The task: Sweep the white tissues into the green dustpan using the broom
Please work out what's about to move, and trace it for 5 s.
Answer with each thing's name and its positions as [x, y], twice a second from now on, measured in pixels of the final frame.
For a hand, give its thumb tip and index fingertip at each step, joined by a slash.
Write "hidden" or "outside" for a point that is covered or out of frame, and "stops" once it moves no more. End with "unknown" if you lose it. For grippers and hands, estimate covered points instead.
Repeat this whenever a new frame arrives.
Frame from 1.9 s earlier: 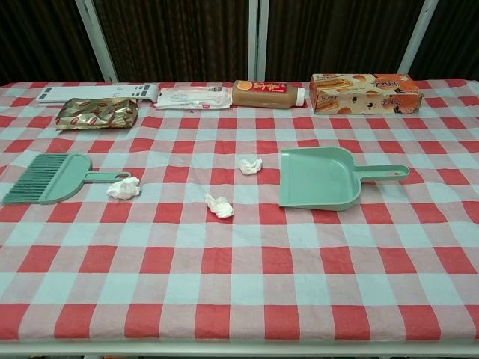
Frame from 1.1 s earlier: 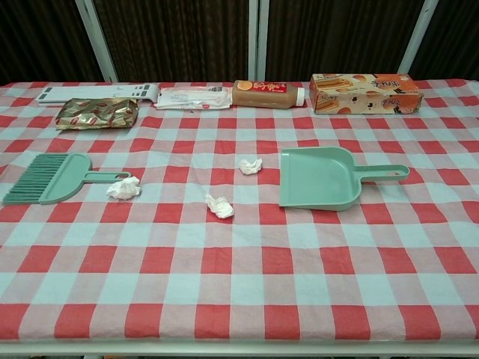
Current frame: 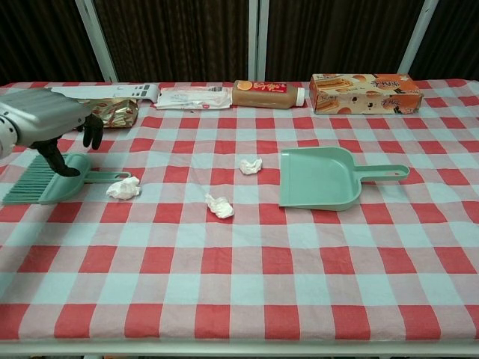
green hand broom: [58, 179] [58, 179] [58, 179] [58, 179] [59, 179] [56, 178] [43, 170] [50, 164] [47, 151] stops
left robot hand: [79, 174]/[95, 148] [80, 184]/[97, 161] [93, 188]/[105, 170] [100, 186]/[112, 167] [103, 186]/[112, 171] [102, 181]/[107, 168] [85, 166]/[92, 152] [84, 149]/[89, 133] [80, 140]/[88, 122] stops
right robot hand: outside outside outside outside outside outside outside [465, 169]/[442, 147] [408, 177]/[396, 163] [396, 179]/[379, 165] [391, 188]/[373, 164]

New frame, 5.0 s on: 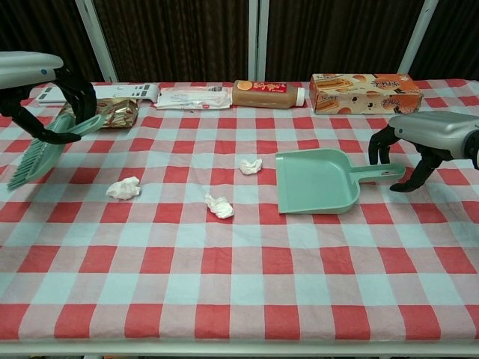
green hand broom: [46, 150] [46, 150] [59, 150] [83, 160] [113, 164] [133, 163] [151, 164] [178, 164] [203, 165] [213, 154] [196, 144]
green dustpan: [325, 180] [323, 179] [338, 139] [333, 151] [308, 173] [303, 177] [281, 178] [249, 178] [239, 175] [238, 174] [246, 175]
crumpled white tissue: [123, 188] [123, 188] [123, 188] [123, 188] [124, 188] [130, 189] [146, 191] [170, 191] [193, 191] [204, 190] [212, 191]
crumpled white tissue: [219, 206] [219, 206] [219, 206] [219, 206] [219, 206] [219, 206] [218, 207] [205, 207] [204, 203] [216, 201] [224, 201]
crumpled white tissue: [251, 166] [251, 166] [251, 166] [251, 166] [246, 165] [241, 164] [224, 165] [202, 166] hidden [214, 171] [218, 172]
left robot hand: [80, 138]/[88, 121] [79, 138]/[88, 121] [90, 138]/[98, 122] [113, 147]/[120, 130] [141, 149]/[147, 133] [161, 148]/[166, 131] [179, 148]/[184, 132] [205, 144]/[208, 129] [230, 138]/[230, 126] [236, 120]/[234, 108] [218, 110]/[215, 97]
right robot hand: [391, 188]/[373, 164] [380, 177]/[367, 162] [401, 138]/[387, 123] [396, 145]/[382, 131] [367, 163]/[353, 149] [359, 165]/[345, 152] [336, 164]/[322, 151] [303, 163]/[291, 150] [295, 160]/[284, 147] [293, 162]/[284, 148] [300, 165]/[291, 151]

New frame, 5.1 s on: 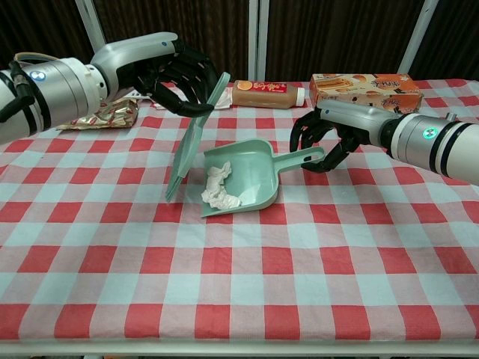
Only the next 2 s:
green hand broom: [191, 142] [216, 150] [191, 139] [132, 152] [120, 172]
green dustpan: [248, 176] [240, 174] [252, 172] [269, 178] [272, 182]
crumpled white tissue: [213, 191] [210, 190] [218, 190] [236, 192] [242, 194]
crumpled white tissue: [225, 200] [222, 200] [232, 197] [254, 200] [263, 203]
crumpled white tissue: [219, 172] [216, 171] [223, 169] [240, 174] [243, 178]
left robot hand: [213, 108]/[210, 96] [237, 114]/[234, 101] [213, 106]/[209, 93] [143, 125]/[153, 103] [106, 134]/[129, 103]
right robot hand: [302, 166]/[293, 152] [296, 164]/[287, 150] [305, 162]/[297, 148] [334, 170]/[319, 141] [354, 177]/[329, 126]

